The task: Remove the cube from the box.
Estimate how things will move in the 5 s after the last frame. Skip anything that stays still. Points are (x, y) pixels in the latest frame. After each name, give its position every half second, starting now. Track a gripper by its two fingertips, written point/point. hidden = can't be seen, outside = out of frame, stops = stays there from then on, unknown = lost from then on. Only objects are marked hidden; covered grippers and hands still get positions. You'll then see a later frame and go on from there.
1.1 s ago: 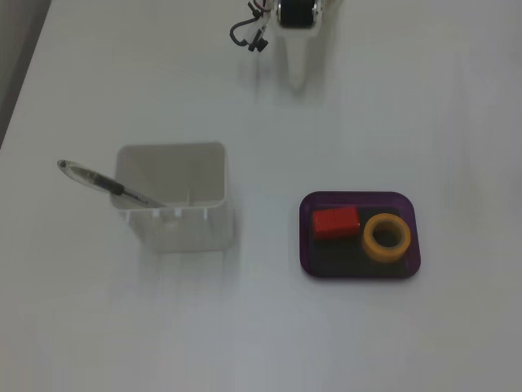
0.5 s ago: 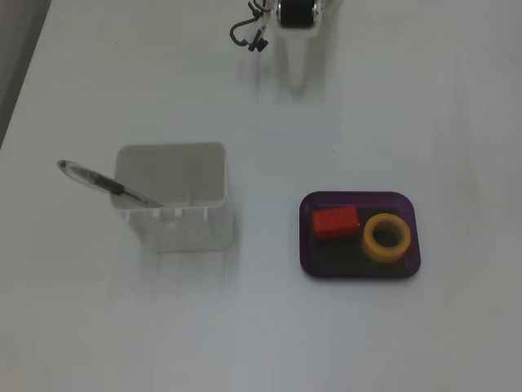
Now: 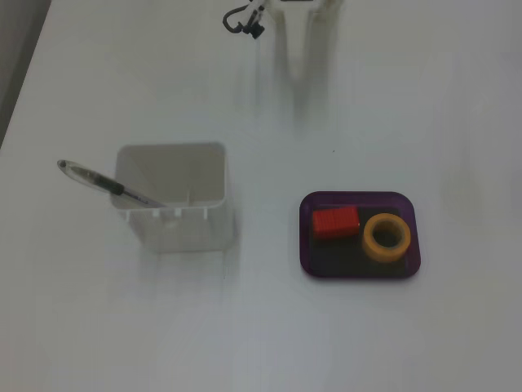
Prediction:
red block: (335, 223) (335, 223) (335, 223) (335, 223) (335, 223) (336, 217) (343, 214) (294, 160) (287, 104) (295, 131) (294, 136)
purple tray: (360, 234) (360, 234) (360, 234) (360, 234) (360, 234) (368, 236) (373, 238) stops
orange tape roll: (387, 238) (387, 238) (387, 238) (387, 238) (387, 238) (395, 234) (399, 230) stops
gripper: (294, 74)/(294, 74) (319, 87)/(322, 89) (371, 157)/(380, 172) (348, 212)/(353, 230) (335, 215)/(339, 233) (337, 221)/(338, 227) (344, 221)/(346, 226) (291, 178)/(290, 184) (294, 124)/(293, 130) (296, 138)/(296, 143) (297, 132)/(294, 147)

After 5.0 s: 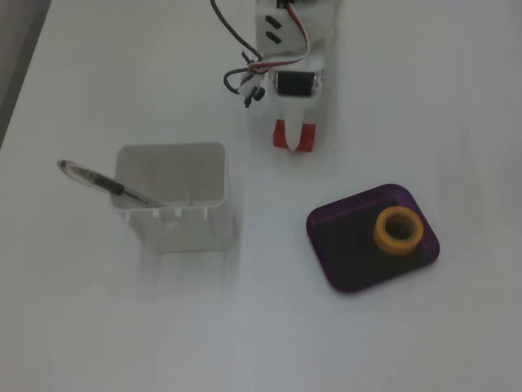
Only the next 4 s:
gripper: (297, 132)/(294, 147) (297, 81)/(297, 92) (297, 91)/(296, 98) (297, 92)/(297, 92) stops

